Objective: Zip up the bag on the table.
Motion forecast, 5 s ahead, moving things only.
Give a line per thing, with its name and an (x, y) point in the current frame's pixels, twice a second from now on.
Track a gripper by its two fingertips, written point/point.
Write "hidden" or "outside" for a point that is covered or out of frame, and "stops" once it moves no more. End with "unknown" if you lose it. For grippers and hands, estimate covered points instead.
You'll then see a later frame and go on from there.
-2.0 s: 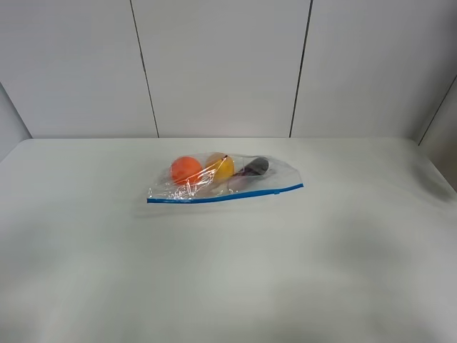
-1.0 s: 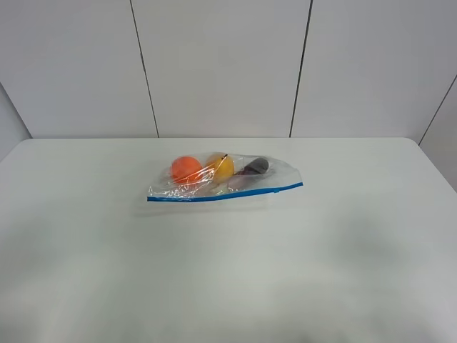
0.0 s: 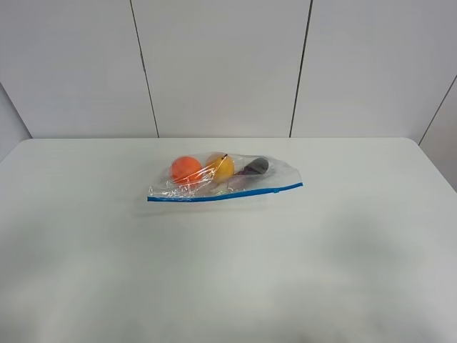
right gripper: outside outside outside (323, 161)/(347, 192) (303, 159)/(323, 189) (292, 165)/(307, 194) (286, 178)/(300, 202) (288, 183)/(299, 199) (292, 188)/(297, 195) (290, 176)/(300, 187) (291, 172)/(302, 185)

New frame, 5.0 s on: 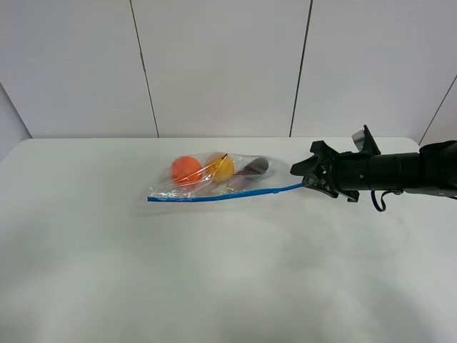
clear zip bag with blue zipper and produce: (224, 178) (224, 178) (225, 181) (224, 179) (218, 173) (217, 171) stops
left gripper: outside outside outside outside (24, 204)/(47, 263) (91, 184)/(109, 236) (179, 158)/(190, 201) (242, 148)/(246, 184) (257, 162)/(258, 196) (267, 162)/(266, 192) (272, 161)/(270, 188)
right gripper: (291, 171)/(302, 184) (281, 183)/(290, 196) (283, 187)/(287, 191) (281, 186)/(283, 189) (276, 177)/(278, 180) (275, 173)/(277, 176) (275, 170)/(277, 174) stops

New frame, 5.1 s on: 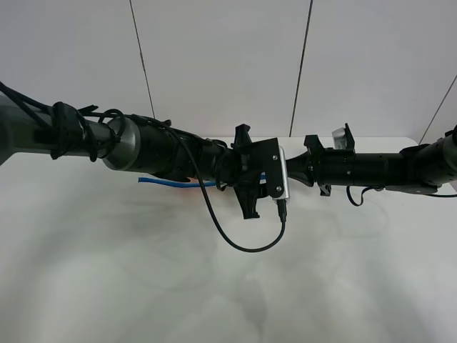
clear zip bag with blue zipper and produce: (216, 169) (217, 169) (218, 166) (220, 162) (225, 160) (233, 159) (230, 158) stops
left gripper: (273, 161)/(271, 186) (271, 175)/(271, 180) (262, 170)/(262, 173) (250, 163)/(249, 166) (221, 154)/(221, 157) (186, 146)/(186, 150) (175, 144)/(174, 147) (169, 143)/(168, 147) (161, 145)/(159, 149) (161, 148)/(159, 153) (165, 144)/(162, 151)
right gripper: (275, 169)/(277, 172) (276, 169)/(278, 173) (274, 170)/(276, 173) (272, 170)/(274, 174) (274, 171)/(276, 175) (279, 174)/(280, 177) (279, 174)/(280, 177) (279, 174)/(281, 177) (282, 176)/(284, 179) stops

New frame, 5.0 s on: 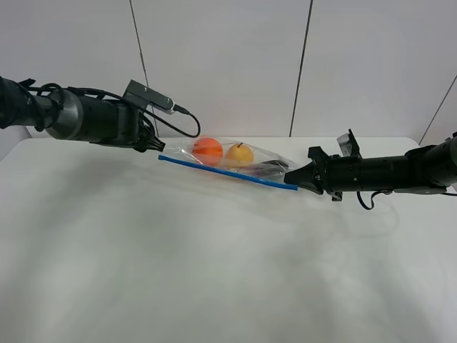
clear zip bag with blue zipper and produce: (229, 161) (229, 162) (229, 165) (229, 167) (230, 169) stops
left gripper: (165, 144)/(162, 151) (195, 111)/(189, 119) (248, 106)/(230, 128) (273, 98)/(265, 134) (234, 118)/(227, 149) (195, 139)/(190, 164) (159, 159)/(131, 166) (141, 148)/(127, 161) (117, 144)/(107, 159) (92, 130)/(81, 149) (67, 112)/(57, 137)
right gripper: (284, 179)/(286, 182) (284, 180)/(286, 184) (284, 184)/(286, 187) (285, 187)/(286, 191) (285, 189)/(287, 193) (286, 191)/(287, 195) stops

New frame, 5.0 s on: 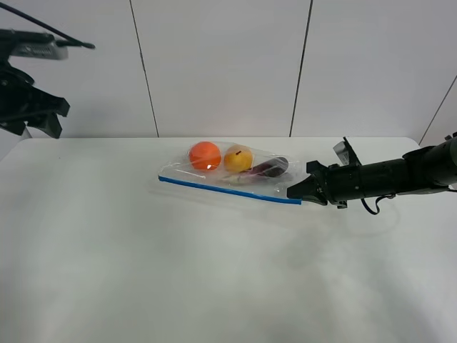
clear zip bag with blue zipper and produce: (231, 171) (232, 172) (232, 172) (232, 173) (233, 174) (233, 175) (233, 176) (235, 175) (246, 176) stops
right gripper: (287, 193)/(288, 197) (288, 194)/(290, 197) (288, 194)/(290, 197) (288, 194)/(290, 198) (289, 195)/(290, 199) (290, 197)/(291, 200) (289, 198)/(293, 203) (287, 194)/(306, 207) (332, 180)/(336, 187) (358, 157)/(362, 172) (384, 119)/(385, 137)

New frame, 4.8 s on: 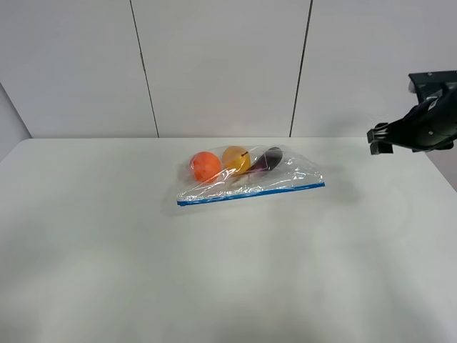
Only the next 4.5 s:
right gripper: (368, 136)/(371, 152) (417, 83)/(412, 107) outside outside outside outside outside outside outside outside

